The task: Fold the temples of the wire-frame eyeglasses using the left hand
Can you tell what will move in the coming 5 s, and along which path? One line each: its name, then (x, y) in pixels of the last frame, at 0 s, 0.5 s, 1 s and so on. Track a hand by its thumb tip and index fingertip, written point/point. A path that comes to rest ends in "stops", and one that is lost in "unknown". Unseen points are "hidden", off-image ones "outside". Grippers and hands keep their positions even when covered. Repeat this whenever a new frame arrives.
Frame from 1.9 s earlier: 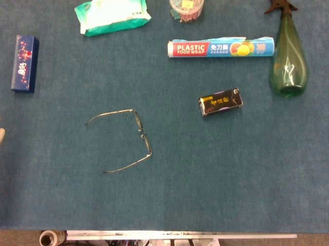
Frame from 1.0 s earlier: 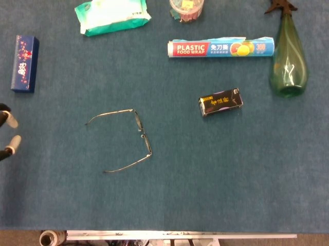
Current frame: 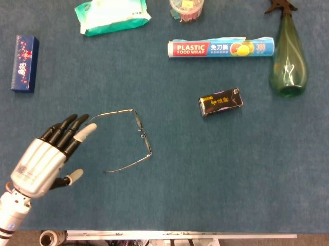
wire-frame eyeglasses: (125, 139) (125, 139) (125, 139) (125, 139) (125, 139) (125, 139) (125, 139) (125, 139) (125, 138) (123, 132) (121, 123)
five-fingered robot hand: (81, 171)/(96, 125) (104, 176)/(126, 136) (123, 184)/(153, 154) (135, 185)/(167, 160) (142, 182)/(175, 161) (141, 181)/(177, 159) (137, 174)/(171, 151) (131, 170)/(163, 149) (129, 169)/(161, 146) (119, 162)/(149, 136) (103, 150)/(129, 119)

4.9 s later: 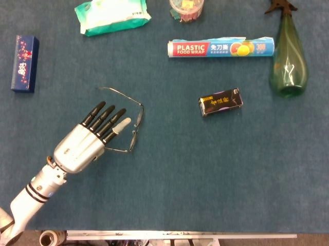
wire-frame eyeglasses: (121, 122) (119, 123) (119, 123) (119, 123) (119, 123) (119, 123) (119, 123) (119, 123) (119, 123) (119, 123) (119, 116)
five-fingered robot hand: (104, 150)/(130, 119) (98, 150)/(123, 118) (107, 149)/(133, 117) (115, 146)/(142, 115) (123, 145)/(151, 114) (128, 145)/(155, 114) (133, 151)/(160, 120) (137, 153)/(163, 120) (138, 151)/(163, 118) (135, 149)/(159, 114) (125, 142)/(147, 105)

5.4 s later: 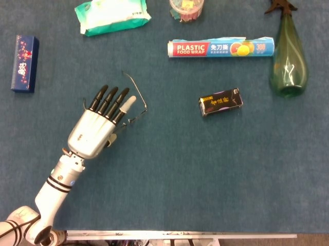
wire-frame eyeglasses: (118, 108) (122, 103) (122, 101) (122, 101) (122, 101) (122, 101) (122, 101) (122, 101) (122, 101) (123, 105) (125, 118)
five-fingered robot hand: (115, 135)/(135, 97) (111, 124)/(129, 84) (107, 127)/(123, 88) (99, 135)/(114, 111) (95, 135)/(109, 124) (96, 131)/(113, 117) (97, 133)/(115, 116) (99, 134)/(115, 114) (98, 137)/(114, 116) (99, 144)/(121, 123) (101, 158)/(122, 136)

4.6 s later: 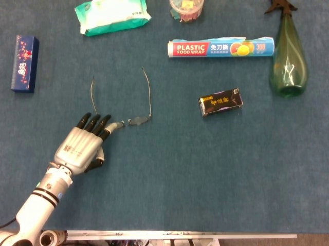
wire-frame eyeglasses: (123, 106) (125, 121) (126, 126) (126, 126) (126, 126) (126, 126) (126, 126) (126, 126) (127, 127) (130, 128) (132, 129)
five-fingered robot hand: (100, 146)/(123, 125) (101, 161)/(121, 138) (89, 162)/(107, 137) (70, 154)/(87, 129) (57, 140)/(72, 112) (54, 118)/(64, 85) (61, 109)/(67, 71) (72, 111)/(78, 70) (87, 113)/(95, 73) (100, 116)/(110, 76) (110, 120)/(122, 81)

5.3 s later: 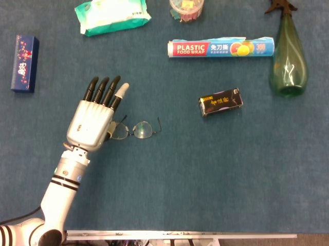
five-fingered robot hand: (115, 122)/(127, 84) (121, 125)/(135, 88) (126, 126)/(139, 89) (128, 128)/(142, 91) (130, 128)/(145, 92) (132, 127)/(147, 91) (136, 125)/(152, 89) (140, 123)/(156, 86) (140, 122)/(156, 87) (141, 124)/(156, 89) (134, 121)/(149, 86)

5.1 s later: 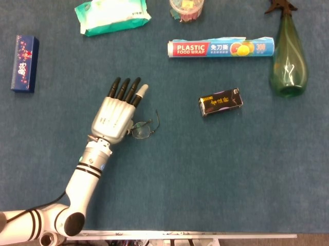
five-fingered robot hand: (133, 121)/(147, 85) (121, 118)/(134, 81) (115, 118)/(126, 79) (123, 117)/(135, 75) (138, 118)/(153, 75) (152, 120)/(170, 75) (161, 120)/(184, 77) (164, 115)/(186, 72) (164, 114)/(186, 70) (160, 113)/(182, 68) (157, 112)/(178, 67)

